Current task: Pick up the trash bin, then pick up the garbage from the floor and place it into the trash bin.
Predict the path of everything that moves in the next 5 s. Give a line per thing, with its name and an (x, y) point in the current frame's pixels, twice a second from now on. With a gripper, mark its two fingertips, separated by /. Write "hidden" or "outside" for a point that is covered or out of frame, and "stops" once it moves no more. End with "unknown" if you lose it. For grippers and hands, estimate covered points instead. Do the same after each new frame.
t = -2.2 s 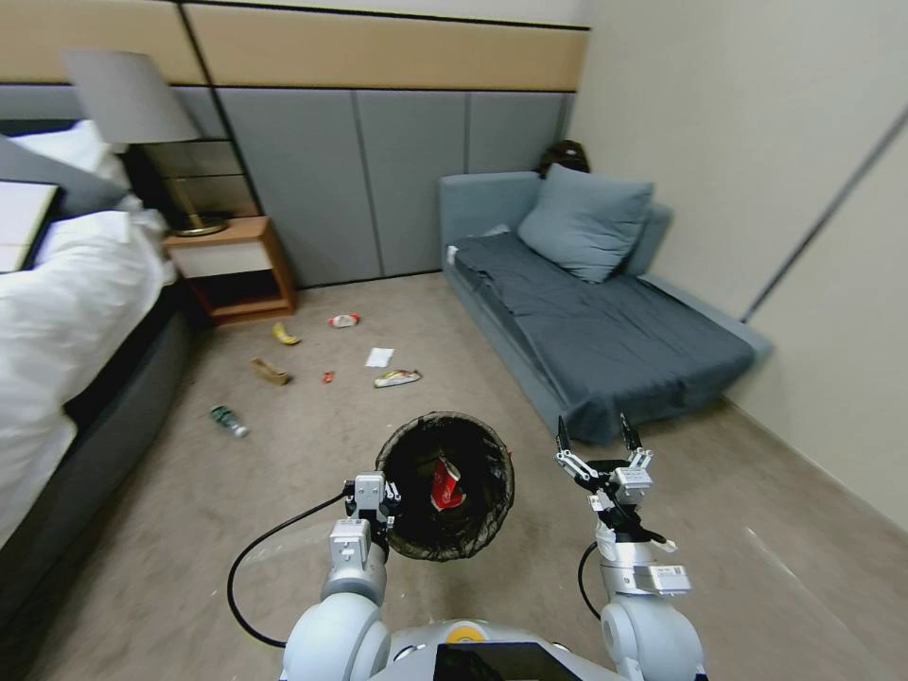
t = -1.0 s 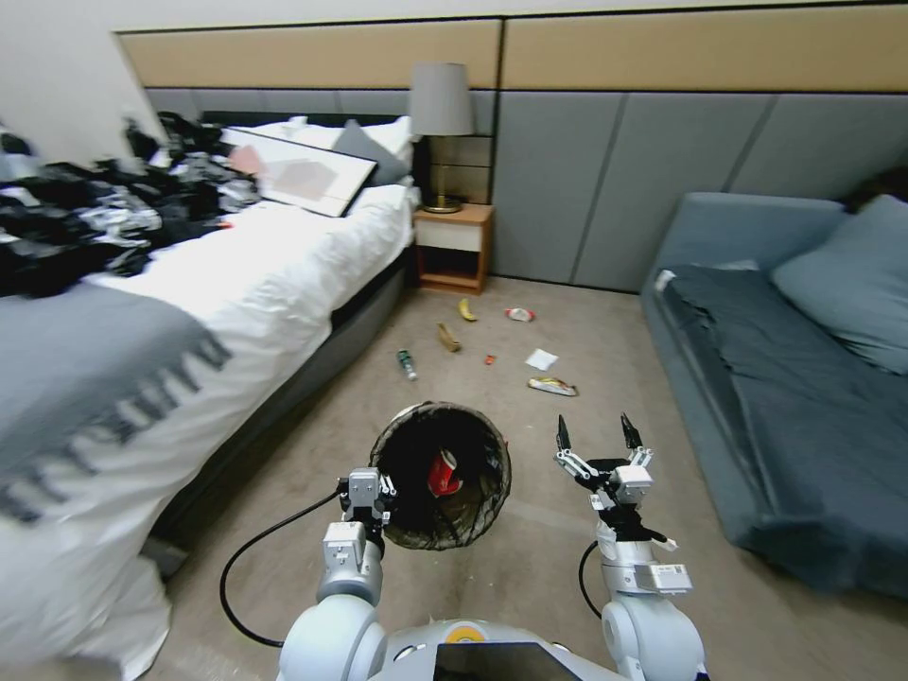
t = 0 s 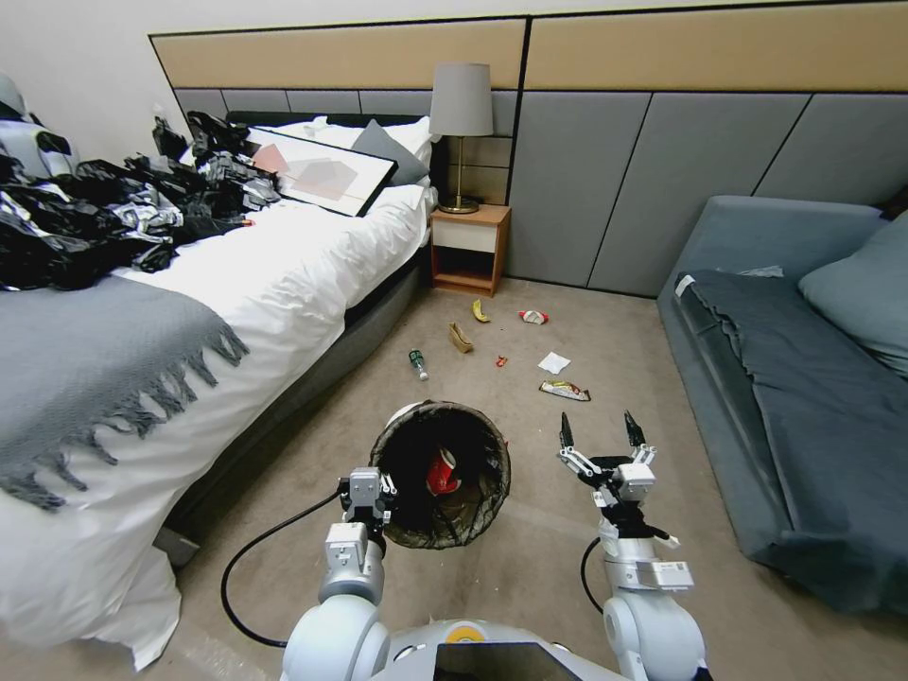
yellow and silver snack wrapper: (565, 390) (566, 393) (570, 409) (585, 447) (600, 491) (616, 534) (626, 560) stops
white paper tissue: (553, 363) (556, 366) (559, 377) (573, 409) (587, 442) (600, 475) (609, 495) stops
robot's right gripper: (623, 413)/(563, 415) (630, 414)/(569, 414) (634, 415)/(573, 414) (634, 414)/(573, 414) (634, 415)/(573, 414) (635, 410)/(573, 411) (638, 407)/(574, 409) (640, 413)/(577, 415) (632, 461)/(584, 474) (645, 518)/(606, 533) (656, 539)/(619, 555)

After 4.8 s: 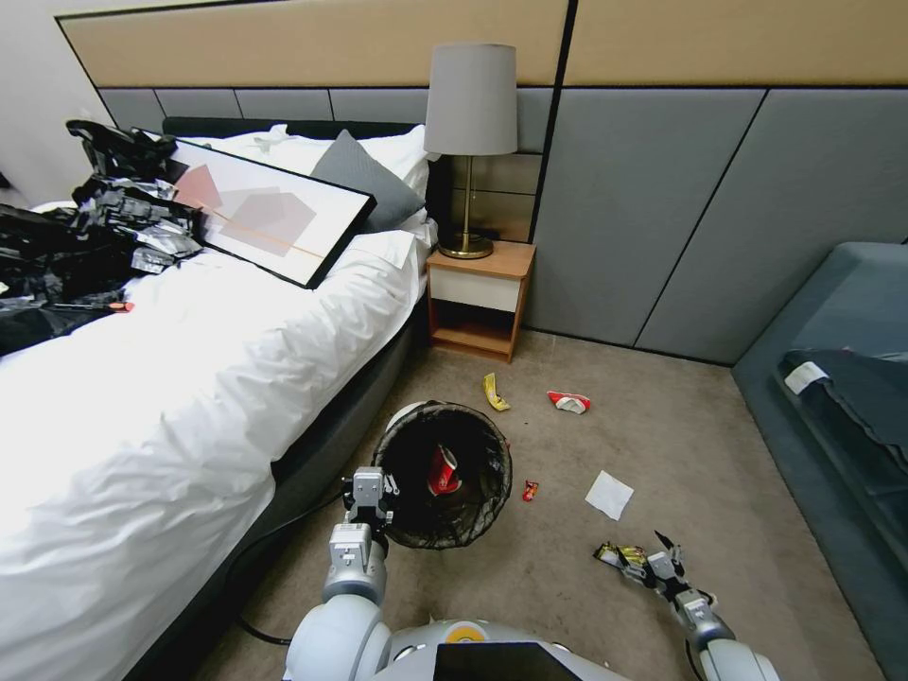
yellow and silver snack wrapper: (626, 560) (626, 560) (626, 560) (625, 558) (624, 555) (623, 546) (622, 538) stops
robot's right gripper: (655, 534)/(617, 550) (656, 543)/(619, 560) (648, 550)/(613, 567) (640, 557)/(609, 570) (640, 556)/(610, 567) (642, 552)/(611, 562) (632, 535)/(614, 541) (624, 529)/(624, 529) (625, 527)/(625, 527) (625, 526)/(611, 529) (636, 541)/(606, 548)

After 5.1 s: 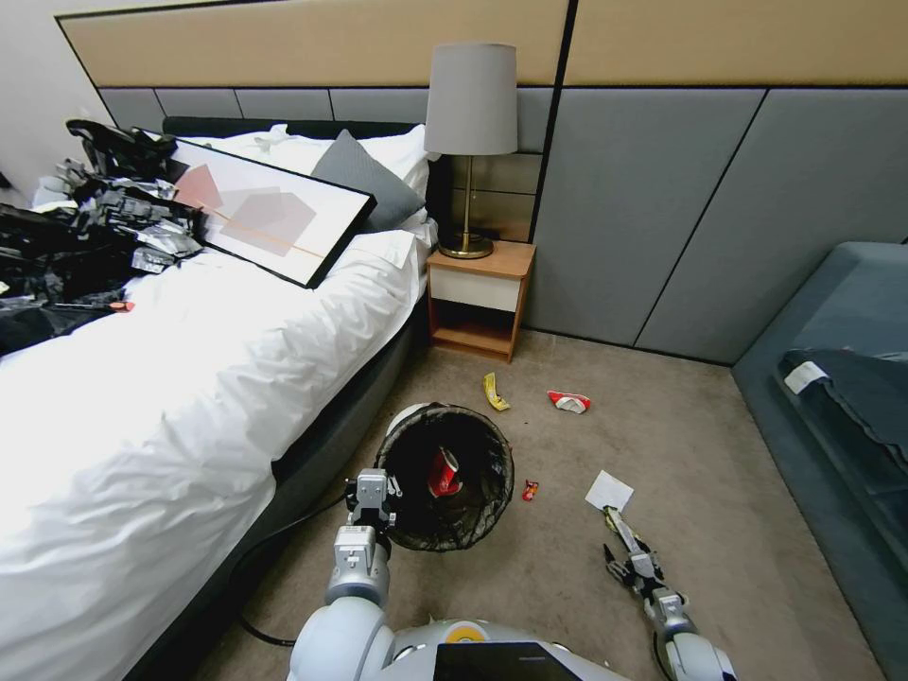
black mesh trash bin: (444, 477) (443, 478) (444, 478) (446, 480) (454, 486) (464, 493) stops
yellow and silver snack wrapper: (621, 531) (624, 521) (624, 518) (619, 467) (568, 409) (472, 417) (434, 457) (436, 476) (446, 466) (448, 482) (448, 504)
robot's left gripper: (385, 455)/(386, 455) (384, 456)/(385, 456) (385, 456)/(386, 456) (386, 457)/(386, 457) (394, 461)/(394, 461) (410, 468)/(411, 468) (411, 467)/(411, 467) (409, 464)/(409, 464) stops
robot's right gripper: (637, 541)/(607, 547) (639, 534)/(624, 536) (634, 533)/(634, 533) (629, 496)/(629, 496) (588, 404)/(588, 404) (469, 437)/(469, 438) (436, 490)/(436, 490) (447, 494)/(447, 494) (466, 475)/(463, 479) (482, 456)/(461, 482) (494, 451)/(459, 493)

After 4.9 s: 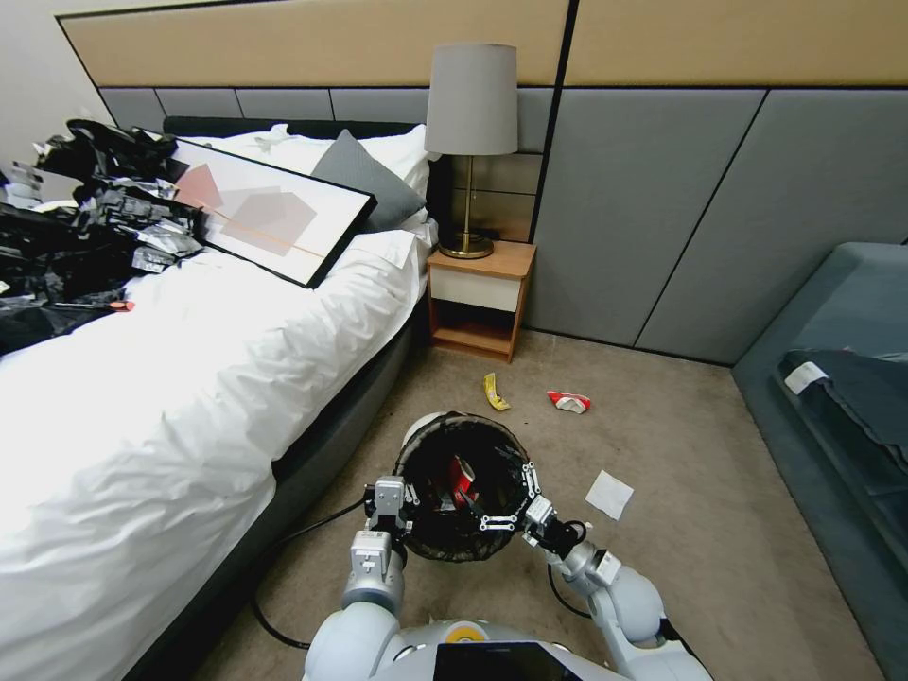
black mesh trash bin: (463, 487) (467, 502) (475, 519) (467, 513) (456, 504) stops
yellow and silver snack wrapper: (447, 501) (451, 515) (460, 536) (455, 530) (446, 522) stops
robot's left gripper: (404, 463)/(405, 463) (409, 479)/(409, 479) (414, 493)/(414, 493) (410, 494)/(410, 494) (397, 483)/(397, 483) stops
robot's right gripper: (494, 451)/(459, 493) (515, 423)/(470, 467) (616, 365)/(550, 392) (723, 385)/(645, 390) (686, 419)/(627, 418) (649, 438)/(604, 431) (632, 452)/(593, 446) (632, 464)/(594, 458) (632, 482)/(595, 475) (630, 495)/(594, 488) (620, 501)/(590, 494)

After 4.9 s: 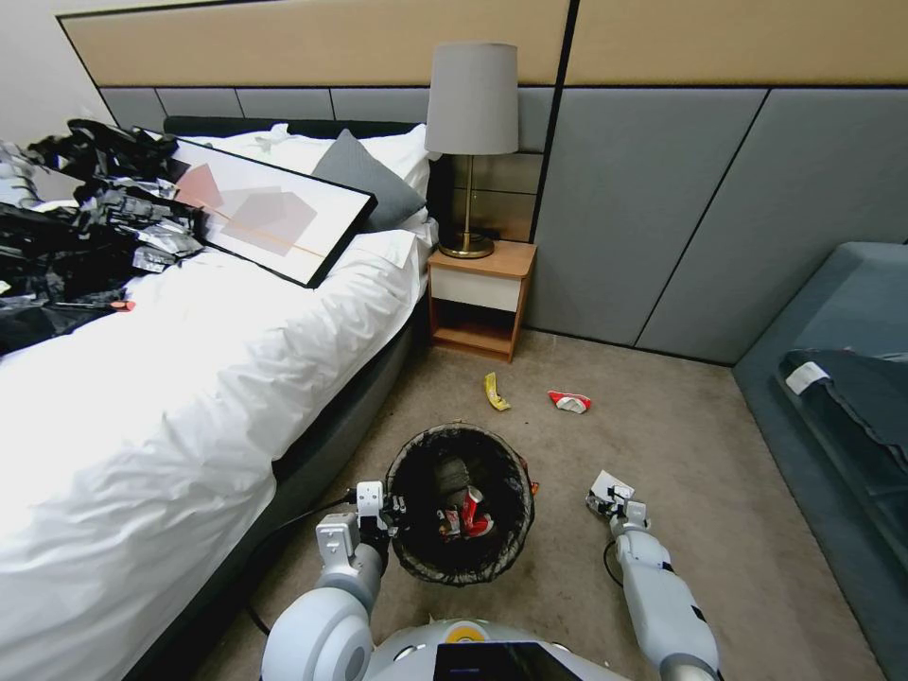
white paper tissue: (610, 494) (611, 494) (614, 495) (618, 496) (619, 497) (619, 495) (619, 471) (594, 393) (508, 414) (451, 442) (441, 479)
robot's right gripper: (622, 499)/(590, 492) (614, 507)/(592, 502) (616, 509)/(595, 504) (618, 511)/(600, 507) (612, 512)/(607, 511) (611, 511)/(611, 511) (617, 475)/(616, 475) (585, 399)/(585, 399) (494, 410)/(494, 410) (439, 476)/(439, 476) (437, 504)/(437, 504)

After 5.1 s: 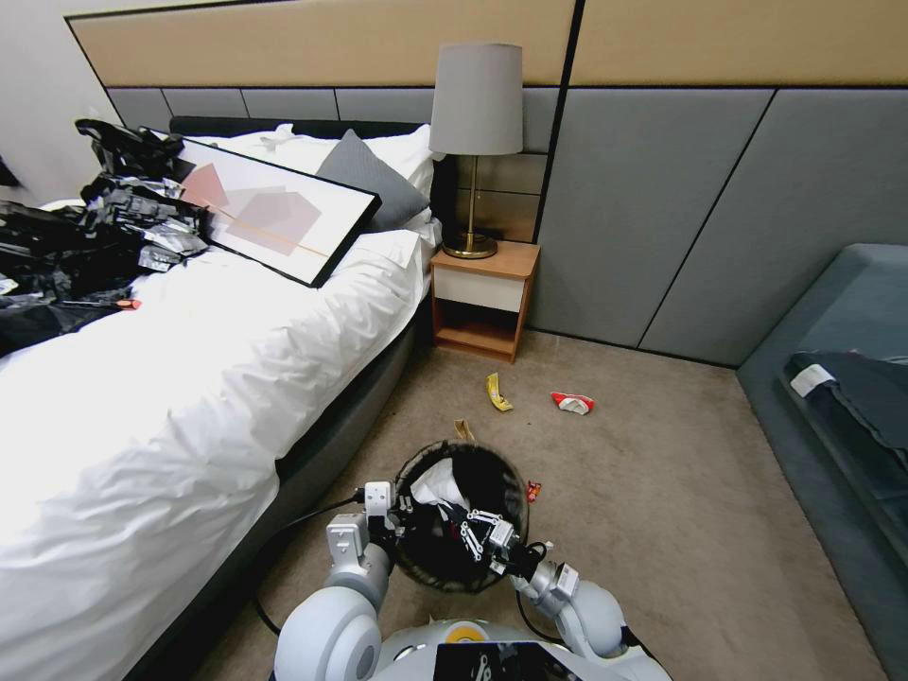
white paper tissue: (438, 487) (445, 488) (450, 498) (445, 524) (451, 511) (491, 466) (492, 472) (480, 494) (469, 515) (466, 522) (464, 525)
robot's right gripper: (440, 504)/(440, 504) (446, 503)/(445, 503) (454, 489)/(440, 511) (467, 482)/(437, 529) (484, 465)/(450, 511) (556, 416)/(505, 452) (588, 408)/(532, 438) (569, 417)/(514, 450) (538, 437)/(487, 475) (527, 448)/(478, 485) (530, 449)/(482, 484)

